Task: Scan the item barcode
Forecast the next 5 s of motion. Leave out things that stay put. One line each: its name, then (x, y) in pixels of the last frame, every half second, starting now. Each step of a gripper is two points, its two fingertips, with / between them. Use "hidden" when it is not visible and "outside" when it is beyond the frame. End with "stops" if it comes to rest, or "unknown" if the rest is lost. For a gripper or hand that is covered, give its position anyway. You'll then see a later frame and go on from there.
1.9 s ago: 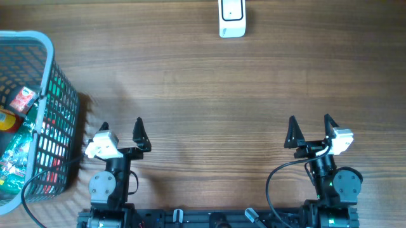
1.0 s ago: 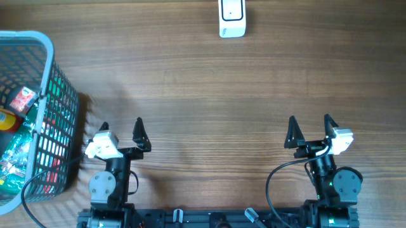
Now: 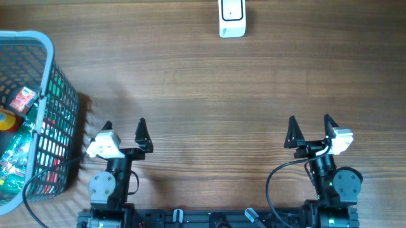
green-lidded jar: hidden hidden hidden hidden hidden hidden hidden hidden hidden (67, 61) (149, 69)
slim red sachet: (53, 172) hidden hidden hidden (53, 172) hidden hidden hidden hidden (59, 163) hidden
robot's left gripper: (111, 121)/(143, 119) (106, 118)/(141, 119) (96, 100)/(135, 100) (57, 91)/(101, 77) outside (14, 100)/(32, 69) (42, 97)/(60, 72) (55, 97)/(66, 82) (27, 85)/(40, 68) (36, 67)/(54, 51) (147, 67)/(168, 63)

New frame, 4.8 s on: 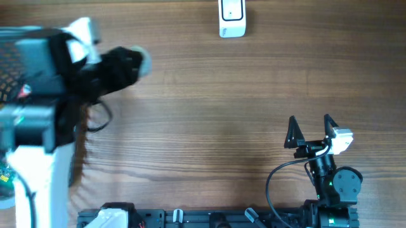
green-lidded jar: (137, 62) (166, 80) (196, 96) (208, 105) (208, 110) stops
robot's left gripper: (120, 66)/(140, 58) (165, 77)/(185, 74) (189, 91)/(207, 90) (203, 105)/(222, 110) (164, 57)/(201, 60) outside outside outside outside outside outside

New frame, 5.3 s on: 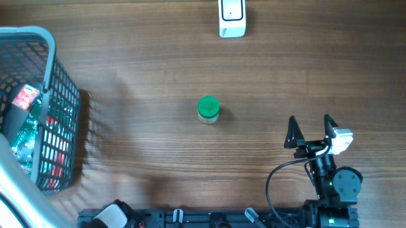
red sauce bottle with yellow label and green cap: hidden (137, 36) (251, 94) hidden (239, 89) stops
mint-green wipes packet: hidden hidden hidden hidden hidden hidden hidden hidden hidden (19, 125) (27, 116)
robot's left gripper: outside (121, 38)/(137, 28) (240, 79)/(256, 80) (232, 80)/(254, 83) (191, 35)/(234, 33) outside/(5, 61) (9, 147)/(3, 111) (54, 154)/(37, 136) (55, 148)/(55, 148) (0, 116)/(0, 116) outside

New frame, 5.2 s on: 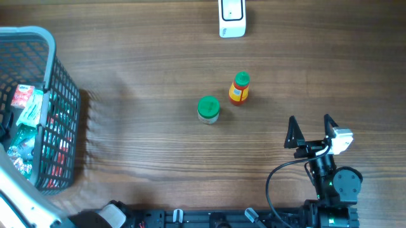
mint-green wipes packet: (32, 109) (32, 108) (31, 98) (21, 67) (30, 49) (85, 75) (140, 102) (173, 118) stops
robot's left gripper: outside (37, 126)/(14, 103) (42, 115)/(36, 109) outside (59, 50)/(60, 40) (161, 100)/(168, 95) (161, 109)/(189, 99) (40, 74)/(57, 34) outside (42, 158)/(25, 132) (44, 149)/(42, 145)

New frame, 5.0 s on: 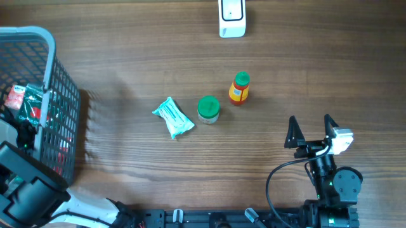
green-lidded jar: (208, 110) (208, 110) (208, 110) (208, 110) hidden (208, 110) (219, 107) (229, 104) (235, 102) stops
red sauce bottle with yellow label and green cap: (239, 89) (239, 89) (239, 89) (239, 89) (239, 89) (239, 89) (243, 86) (246, 83) stops
green 3M gloves package: (29, 133) (18, 111) (54, 73) (154, 93) (194, 116) (173, 110) (186, 109) (198, 109) (206, 108) stops
robot's left gripper: (44, 149)/(42, 145) (23, 127)/(23, 127) (6, 91)/(6, 91) (160, 101)/(160, 101) (176, 114)/(176, 114) (162, 108)/(162, 108) (189, 95)/(190, 96) (166, 80)/(199, 83) (10, 75)/(37, 41) outside (5, 116)/(11, 93)

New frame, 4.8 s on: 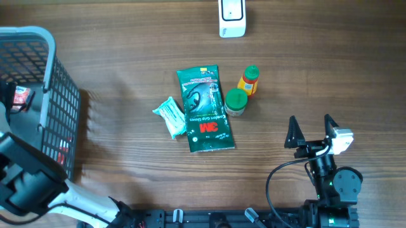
small red tissue pack: (20, 98) hidden hidden hidden (75, 81) (137, 106) (198, 131) (235, 146) stops
robot's left gripper: (1, 117)/(6, 93) (12, 116)/(17, 93) (18, 104)/(18, 104) outside (113, 91)/(113, 90) (213, 122)/(214, 122) (218, 134)/(241, 134) (186, 92)/(217, 91) (54, 45)/(91, 19) (9, 81)/(31, 44) (26, 88)/(47, 54)

